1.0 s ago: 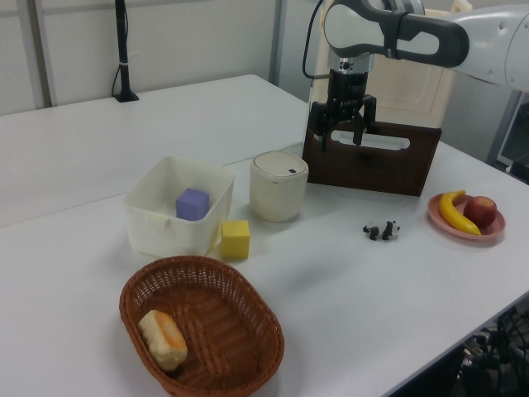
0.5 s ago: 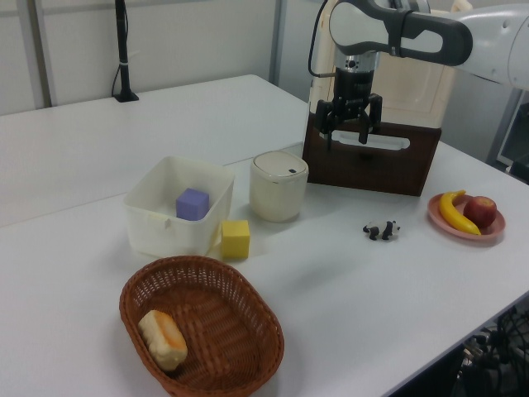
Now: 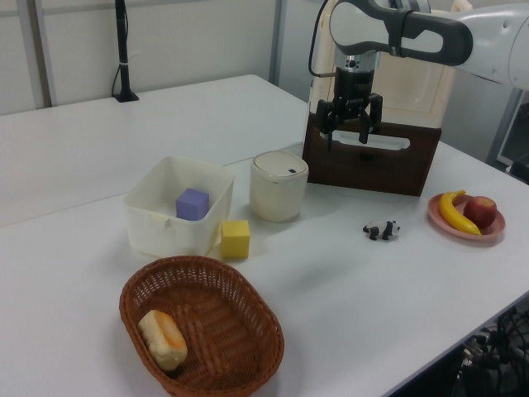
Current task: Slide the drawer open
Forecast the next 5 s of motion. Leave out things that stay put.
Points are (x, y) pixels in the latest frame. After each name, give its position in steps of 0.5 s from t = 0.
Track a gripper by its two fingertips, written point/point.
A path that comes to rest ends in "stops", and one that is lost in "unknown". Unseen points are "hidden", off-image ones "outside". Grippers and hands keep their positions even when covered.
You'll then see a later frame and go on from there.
gripper: (362, 142)/(328, 148) (362, 142)/(329, 149) (363, 143)/(329, 149) (364, 143)/(331, 149) (364, 143)/(331, 150) (367, 142)/(334, 148) (381, 126)/(353, 135) (389, 118)/(373, 133) (375, 127)/(365, 146) (369, 137)/(361, 156) (369, 140)/(363, 158)

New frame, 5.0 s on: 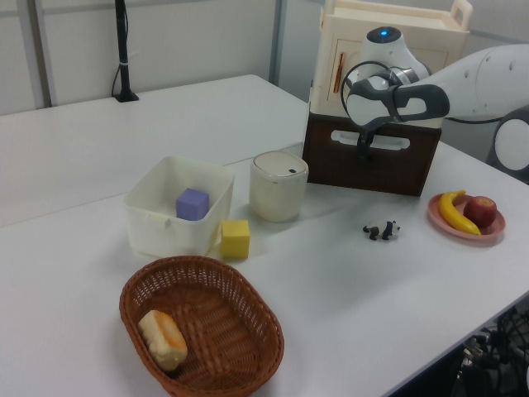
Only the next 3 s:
dark brown drawer with white handle: (371, 143) (371, 144) (372, 147) (373, 151) stops
gripper: (369, 140)/(363, 159) (367, 147)/(361, 166) (364, 154)/(359, 172) (359, 163)/(355, 181) (356, 160)/(352, 179) (361, 144)/(353, 164) (369, 141)/(341, 147)

